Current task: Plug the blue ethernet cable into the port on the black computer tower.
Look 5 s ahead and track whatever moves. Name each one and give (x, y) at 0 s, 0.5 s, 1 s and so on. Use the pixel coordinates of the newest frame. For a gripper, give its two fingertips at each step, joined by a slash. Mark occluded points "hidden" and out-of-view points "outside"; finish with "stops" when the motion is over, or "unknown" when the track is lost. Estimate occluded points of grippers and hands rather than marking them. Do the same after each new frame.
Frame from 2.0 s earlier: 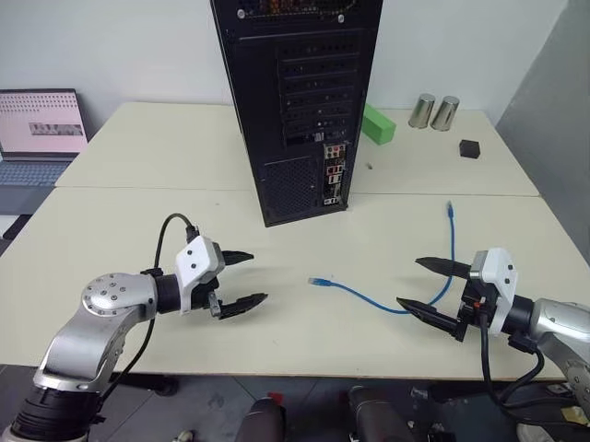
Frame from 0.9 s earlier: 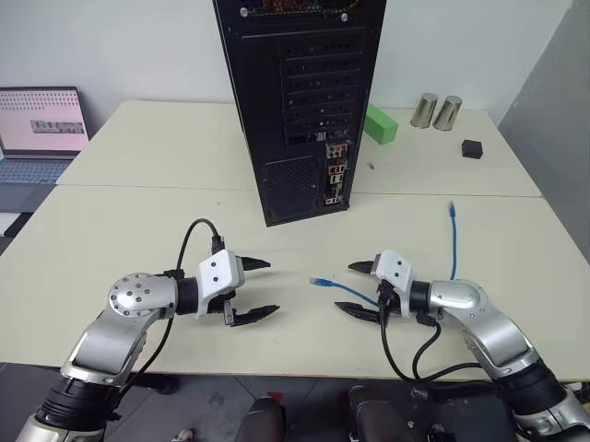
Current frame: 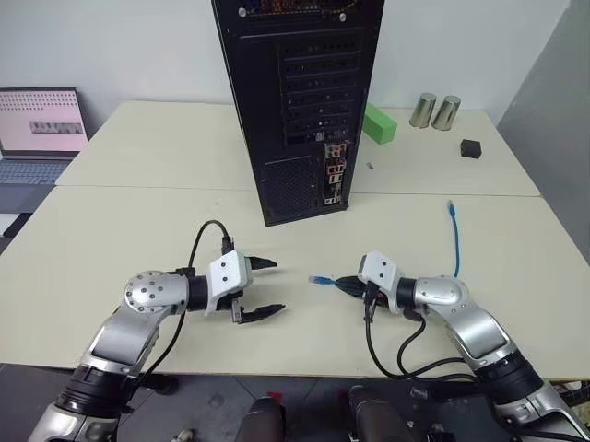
blue ethernet cable: (411, 280) (401, 280) (399, 281) (399, 281) (401, 281) (406, 278) (406, 276) (405, 277) (404, 277) (403, 274) (400, 259)
left gripper: (277, 264)/(286, 306) (293, 254)/(299, 295) (304, 274)/(304, 291) (306, 279)/(306, 288) (313, 277)/(311, 287) (323, 260)/(318, 272) (323, 254)/(318, 266) (322, 255)/(318, 267) (322, 255)/(317, 267) (313, 247)/(319, 266) (265, 210)/(300, 237)
right gripper: (336, 280)/(335, 284) (322, 279)/(322, 284) (319, 281)/(319, 285) (328, 273)/(325, 287) (342, 259)/(333, 290) (330, 261)/(316, 285) (327, 256)/(312, 277) (326, 259)/(317, 272) (324, 262)/(322, 267) (327, 251)/(324, 257) (339, 205)/(336, 210)

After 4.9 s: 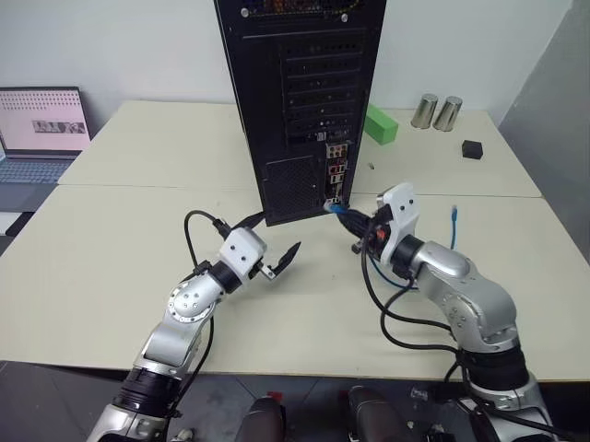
blue ethernet cable: (401, 262) (395, 250) (395, 247) (396, 246) (396, 246) (389, 244) (380, 242) (376, 241) (375, 239) (373, 237) (382, 239)
left gripper: (266, 213)/(301, 241) (258, 199)/(299, 219) (263, 203)/(306, 219) (265, 203)/(308, 219) (266, 203)/(309, 219) (266, 203)/(310, 219) (266, 203)/(310, 218) (267, 202)/(310, 218) (267, 202)/(311, 217) (267, 202)/(311, 217) (259, 199)/(302, 216)
right gripper: (339, 210)/(336, 215) (337, 187)/(334, 190) (340, 178)/(336, 181) (339, 175)/(336, 179) (339, 175)/(336, 179) (333, 173)/(329, 176) (323, 170)/(319, 174) (317, 169)/(314, 173) (316, 168)/(312, 172) (314, 167)/(310, 171) (341, 170)/(317, 188)

